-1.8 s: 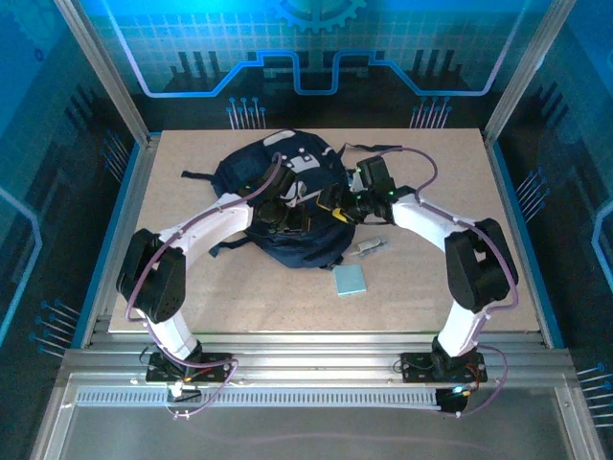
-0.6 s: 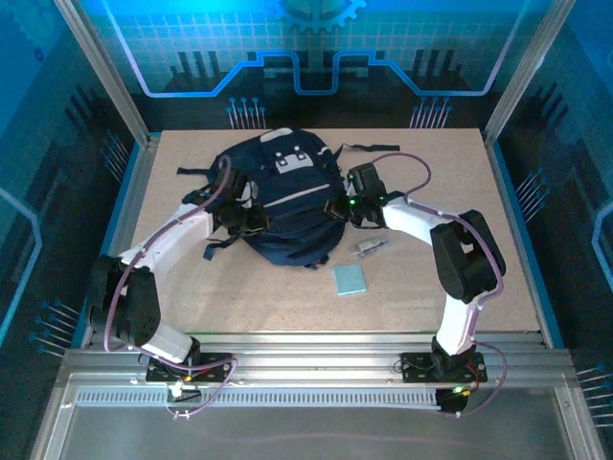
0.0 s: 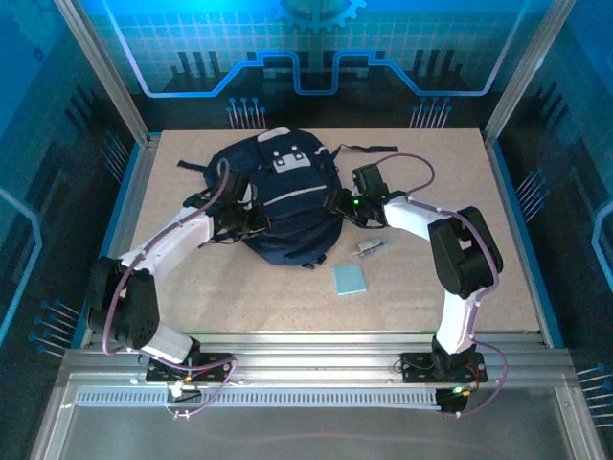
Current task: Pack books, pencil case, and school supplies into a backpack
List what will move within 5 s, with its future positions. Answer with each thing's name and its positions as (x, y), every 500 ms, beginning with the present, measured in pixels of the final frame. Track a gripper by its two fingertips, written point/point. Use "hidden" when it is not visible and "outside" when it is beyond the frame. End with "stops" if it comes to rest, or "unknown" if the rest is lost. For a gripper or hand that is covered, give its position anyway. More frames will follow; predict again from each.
left gripper: (268, 229)/(269, 223) (277, 233)/(278, 227) (262, 235)/(264, 229) (277, 232)/(280, 222) (292, 228)/(295, 215) (314, 224)/(320, 209) (320, 218)/(326, 210) (308, 205)/(312, 199) (299, 190)/(301, 185) (302, 188)/(303, 183) (304, 187)/(305, 182)
right gripper: (325, 207)/(324, 204) (329, 210)/(328, 207) (330, 206)/(329, 203) (337, 203)/(336, 200) (344, 200)/(343, 196) (355, 191)/(351, 184) (373, 216)/(358, 206) (380, 242)/(354, 233) (380, 246)/(353, 235) (380, 248)/(363, 239) (383, 251)/(371, 245)

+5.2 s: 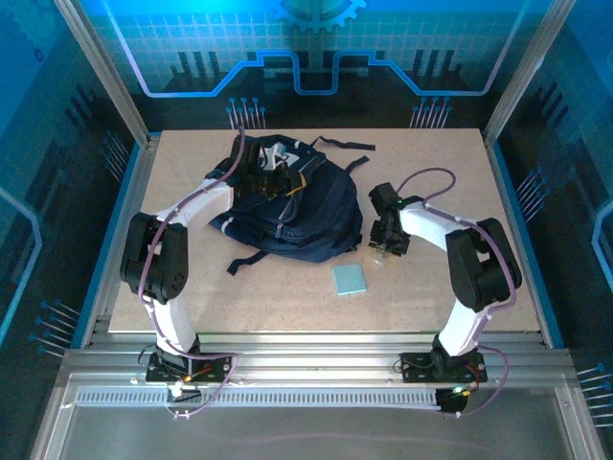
small clear glue bottle: (383, 248) (351, 194) (317, 188) hidden hidden hidden hidden hidden hidden hidden hidden
light blue sticky note pad: (350, 279) (350, 279) (350, 279) (350, 279) (350, 279) (350, 279) (354, 274) (358, 236) (349, 175) (339, 174) (329, 174)
left gripper: (304, 187)/(305, 182) (305, 187)/(306, 182) (304, 182)/(305, 177) (303, 178)/(304, 173) (306, 179)/(306, 175) (306, 179)/(306, 175) (306, 179)/(306, 175) (306, 179)/(306, 175) (306, 179)/(307, 175) (306, 176)/(307, 172) (306, 174)/(307, 170)
right gripper: (386, 253)/(373, 247) (353, 203)/(342, 195) (323, 192)/(307, 182) (337, 209)/(318, 200) (361, 254)/(335, 255) (369, 282)/(330, 290) (373, 279)/(335, 286) (368, 245)/(343, 245) (349, 187)/(335, 179) (341, 183)/(330, 176) (334, 179)/(326, 172)

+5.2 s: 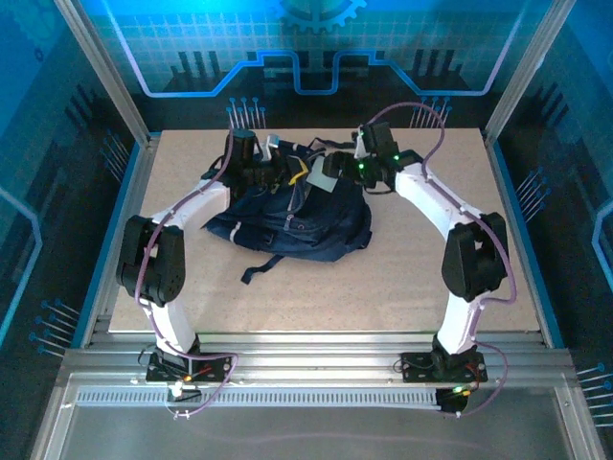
navy blue backpack: (290, 200) (291, 203) (298, 202) (306, 200) (308, 199) (308, 199) (309, 199) (312, 193) (316, 188) stops
light blue sticky note pad: (325, 173) (329, 185) (332, 190) (335, 192) hidden hidden hidden hidden hidden hidden hidden
left gripper: (306, 172)/(307, 169) (314, 175)/(315, 172) (324, 174)/(325, 171) (331, 174)/(334, 168) (319, 184)/(331, 166) (277, 204)/(292, 184) (275, 217)/(290, 194) (280, 208)/(291, 187) (274, 201)/(289, 180) (272, 208)/(290, 189) (284, 228)/(298, 210)
right gripper: (330, 177)/(324, 171) (336, 184)/(329, 178) (347, 195)/(335, 189) (354, 208)/(337, 202) (341, 238)/(324, 232) (327, 246)/(309, 241) (322, 246)/(315, 244) (337, 244)/(333, 242) (328, 242)/(325, 239) (319, 241)/(315, 239) (320, 243)/(315, 241)

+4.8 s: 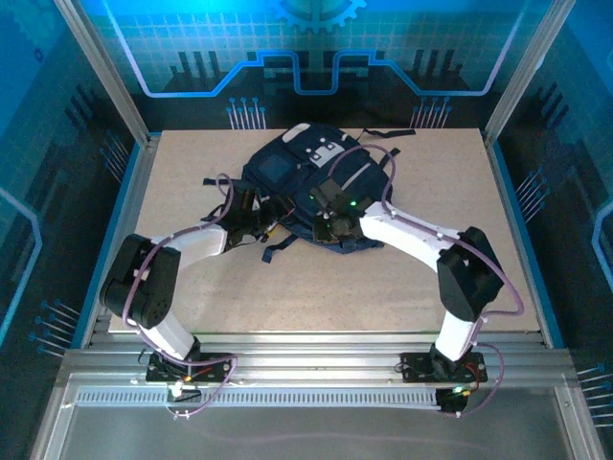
navy blue backpack: (319, 186) (320, 186) (329, 187) (330, 188) (323, 190) (314, 191) (308, 193) stops
left gripper: (278, 224)/(294, 207) (293, 233)/(304, 215) (301, 226)/(306, 216) (298, 220)/(301, 214) (277, 209)/(284, 198) (248, 195)/(262, 176) (264, 257)/(279, 231) (280, 249)/(285, 234) (270, 239)/(273, 232) stops
right gripper: (320, 242)/(315, 241) (320, 244)/(315, 242) (326, 244)/(322, 242) (353, 239)/(349, 236) (351, 236)/(347, 233) (322, 237)/(317, 234) (300, 235)/(290, 227) (303, 239)/(294, 233) (332, 251)/(328, 247) (292, 236)/(284, 230) (283, 240)/(278, 237)

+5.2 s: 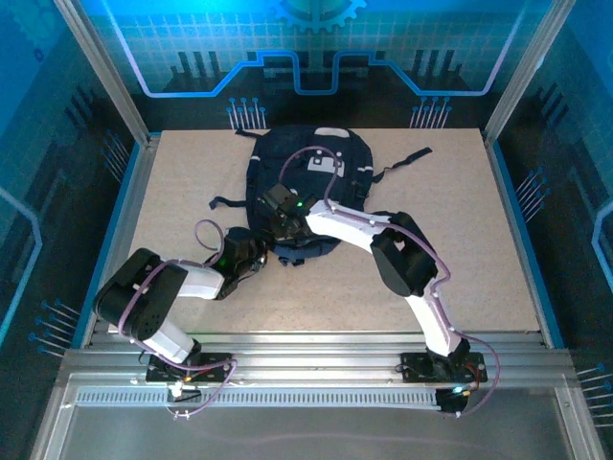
navy blue backpack: (307, 189) (313, 189) (324, 191) (320, 189) (309, 182) (310, 181) stops
left gripper: (270, 244)/(273, 238) (263, 232)/(266, 225) (258, 218)/(263, 210) (266, 227)/(276, 211) (273, 245)/(285, 226) (270, 239)/(278, 226) (266, 233)/(271, 225) (225, 212)/(246, 206) (193, 205)/(228, 202) (189, 216)/(227, 216) (188, 213)/(227, 213)
right gripper: (280, 241)/(275, 240) (304, 244)/(300, 241) (341, 245)/(337, 242) (326, 235)/(323, 232) (303, 224)/(299, 221) (321, 223)/(317, 220) (339, 222)/(335, 219) (391, 231)/(370, 229) (427, 231)/(394, 231) (427, 220)/(394, 219) (427, 218)/(394, 218)

